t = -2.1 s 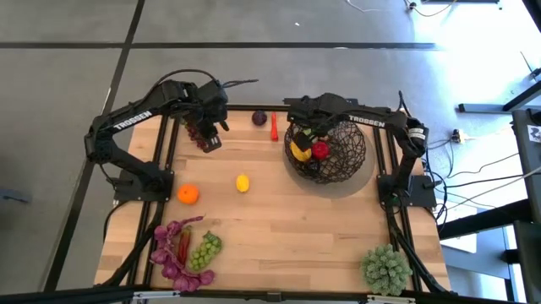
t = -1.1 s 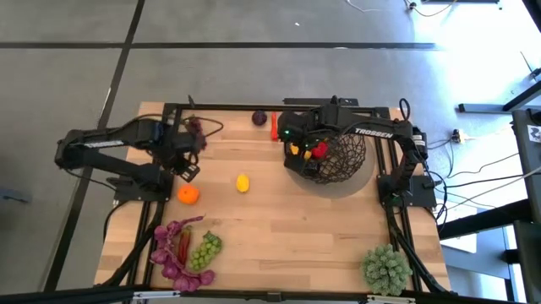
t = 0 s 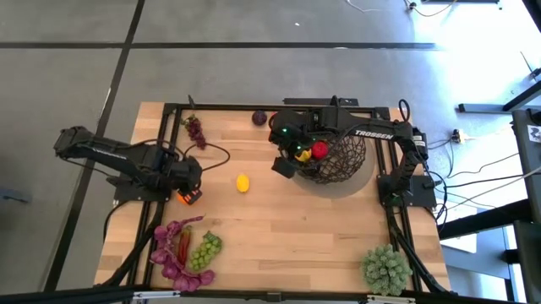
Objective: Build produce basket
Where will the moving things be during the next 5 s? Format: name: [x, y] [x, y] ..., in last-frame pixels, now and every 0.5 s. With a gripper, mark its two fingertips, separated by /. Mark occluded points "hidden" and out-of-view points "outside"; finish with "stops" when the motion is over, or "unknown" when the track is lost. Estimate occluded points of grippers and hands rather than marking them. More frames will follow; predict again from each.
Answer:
robot's left gripper: [189, 188]/[192, 190] [189, 188]/[192, 191] [189, 188]/[191, 191] [189, 188]/[192, 190] [188, 188]/[198, 193] [183, 185]/[199, 197] [182, 187]/[197, 199] [184, 188]/[198, 201] [184, 187]/[198, 201] [186, 189]/[197, 199] [197, 188]/[205, 200]

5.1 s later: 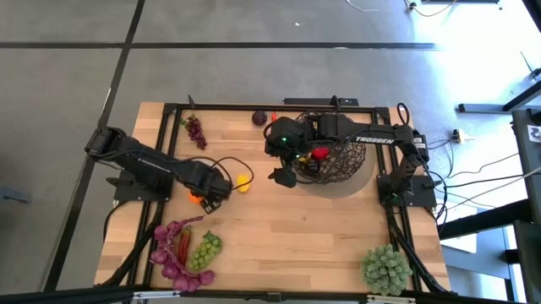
orange: [198, 193] [212, 180] [219, 169] [222, 159] [218, 157] [207, 157] [200, 144] [211, 147] [215, 150] [216, 153] [216, 155]
robot's left gripper: [200, 186]/[207, 198] [217, 172]/[222, 186] [229, 166]/[230, 180] [227, 152]/[228, 166] [227, 159]/[228, 172] [211, 153]/[212, 167] [203, 138]/[207, 152] [218, 142]/[218, 155] [224, 147]/[222, 157] [226, 151]/[223, 161] [227, 154]/[224, 164]
robot's right gripper: [269, 178]/[271, 157] [266, 177]/[266, 155] [262, 176]/[261, 154] [262, 176]/[259, 153] [258, 163]/[258, 139] [260, 154]/[262, 130] [259, 152]/[264, 128] [239, 159]/[241, 135] [230, 162]/[231, 137] [223, 166]/[220, 140] [219, 172]/[213, 147]

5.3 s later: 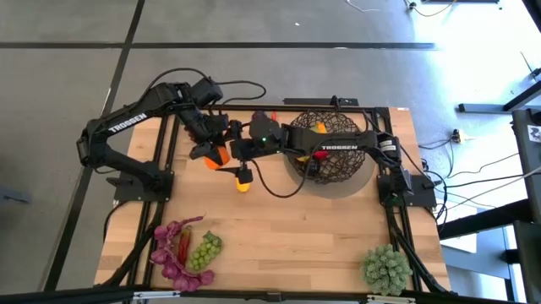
orange: [216, 157] [217, 156] [218, 155] [217, 155] [217, 155] [217, 157] [219, 159] [226, 146] [252, 133] [281, 121] [329, 147]
robot's left gripper: [227, 154]/[224, 164] [229, 152]/[225, 162] [228, 152]/[225, 162] [229, 150]/[226, 161] [229, 150]/[226, 161] [228, 154]/[224, 162] [228, 149]/[224, 157] [217, 120]/[220, 134] [207, 116]/[210, 131] [214, 122]/[214, 138] [218, 123]/[219, 140]
robot's right gripper: [216, 171]/[212, 146] [213, 167]/[213, 142] [213, 164]/[214, 144] [214, 162]/[214, 146] [214, 161]/[215, 145] [213, 164]/[213, 148] [214, 166]/[215, 149] [219, 155]/[224, 140] [250, 122]/[263, 112] [290, 122]/[304, 116] [320, 145]/[332, 138]

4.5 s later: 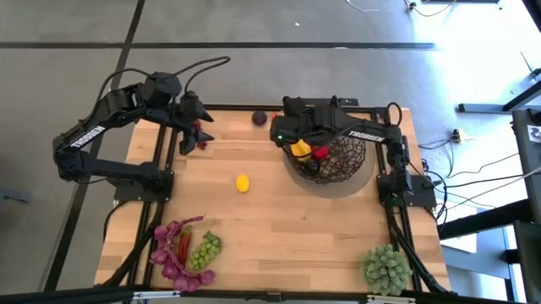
orange: [281, 121] [329, 147] [332, 165] [330, 167] [328, 168] [324, 169] [320, 169] [317, 171] stops
robot's left gripper: [214, 122]/[214, 138] [218, 123]/[219, 140] [231, 124]/[231, 140] [233, 122]/[233, 138] [233, 122]/[233, 138] [232, 123]/[232, 139] stops
robot's right gripper: [290, 122]/[304, 116] [320, 145]/[332, 138] [323, 167]/[334, 159] [320, 171]/[330, 162] [317, 172]/[329, 162] [317, 171]/[328, 162] [310, 171]/[321, 161] [305, 173]/[317, 165] stops

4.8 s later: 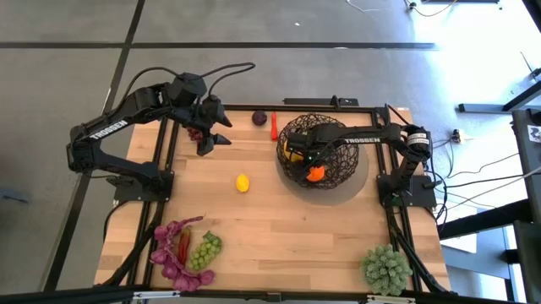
robot's left gripper: [232, 127]/[231, 143] [232, 127]/[231, 143] [232, 127]/[231, 143] [232, 127]/[231, 143] [232, 127]/[231, 143] [232, 127]/[231, 143] [231, 127]/[231, 143] [228, 123]/[229, 139] [218, 103]/[226, 117] stops
robot's right gripper: [304, 173]/[315, 165] [303, 173]/[314, 164] [303, 173]/[315, 164] [301, 172]/[316, 162] [292, 156]/[308, 145] [271, 159]/[285, 146] [255, 156]/[268, 143] [253, 128]/[267, 116] [255, 117]/[264, 102] [254, 128]/[260, 112] [257, 126]/[263, 111]

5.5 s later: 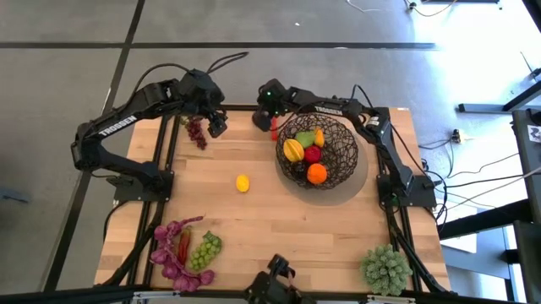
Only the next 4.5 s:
dark purple round fruit: [260, 117] [260, 117] [260, 117] [260, 117] [260, 117] [260, 117] [259, 118] [258, 119] [256, 122] [243, 129]
robot's left gripper: [219, 104]/[227, 118] [219, 104]/[227, 117] [220, 102]/[229, 115] [226, 103]/[233, 116] [249, 112]/[248, 126] [255, 106]/[255, 119] [261, 111]/[261, 123] [261, 114]/[261, 126] [254, 126]/[254, 137] [251, 129]/[251, 141]
robot's right gripper: [257, 119]/[265, 106] [255, 112]/[267, 106] [260, 110]/[271, 104] [265, 110]/[274, 100] [282, 92]/[295, 81] stops

